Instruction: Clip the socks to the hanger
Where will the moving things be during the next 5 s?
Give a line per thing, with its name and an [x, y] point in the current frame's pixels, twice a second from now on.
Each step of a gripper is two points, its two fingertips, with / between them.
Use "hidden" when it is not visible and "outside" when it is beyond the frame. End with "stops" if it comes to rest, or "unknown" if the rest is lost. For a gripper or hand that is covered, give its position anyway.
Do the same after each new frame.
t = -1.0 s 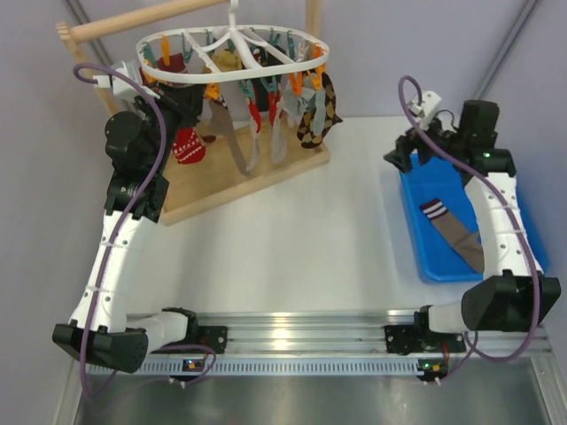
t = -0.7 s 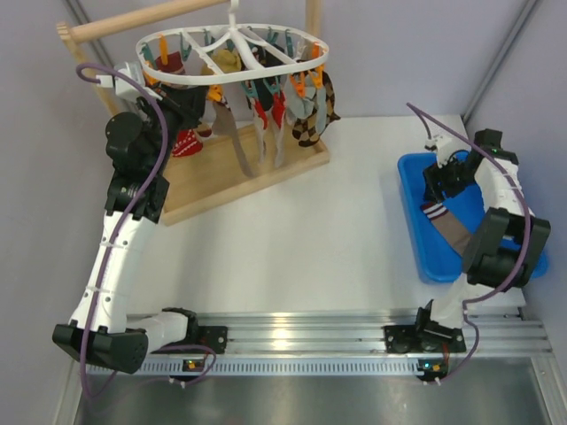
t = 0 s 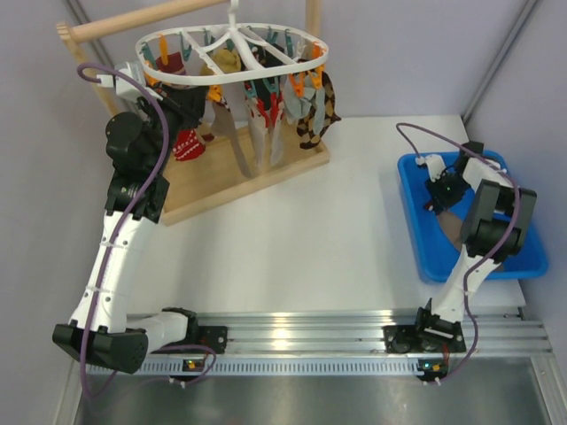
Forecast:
brown sock with maroon striped cuff: [460, 236] [406, 183] [295, 188] [262, 189] [256, 162] [253, 153] [249, 154] [246, 148] [235, 152] [209, 148] [206, 154]
robot's left gripper: [202, 86]/[205, 85] [202, 87]/[205, 86] [208, 90]/[211, 90] [213, 93]/[215, 92] [214, 93]/[216, 93] [215, 93]/[217, 92] [216, 93]/[218, 93] [211, 96]/[225, 94] [186, 105]/[214, 104] [156, 147]/[194, 149] [175, 184]/[210, 189]
robot's right gripper: [435, 211]/[438, 210] [406, 157]/[407, 157] [285, 151]/[285, 151] [243, 124]/[243, 123] [239, 118]/[239, 118] [236, 119]/[237, 119] [232, 117]/[232, 117] [229, 112]/[229, 111] [228, 118]/[232, 109] [255, 156]/[270, 121] [346, 177]/[371, 150]

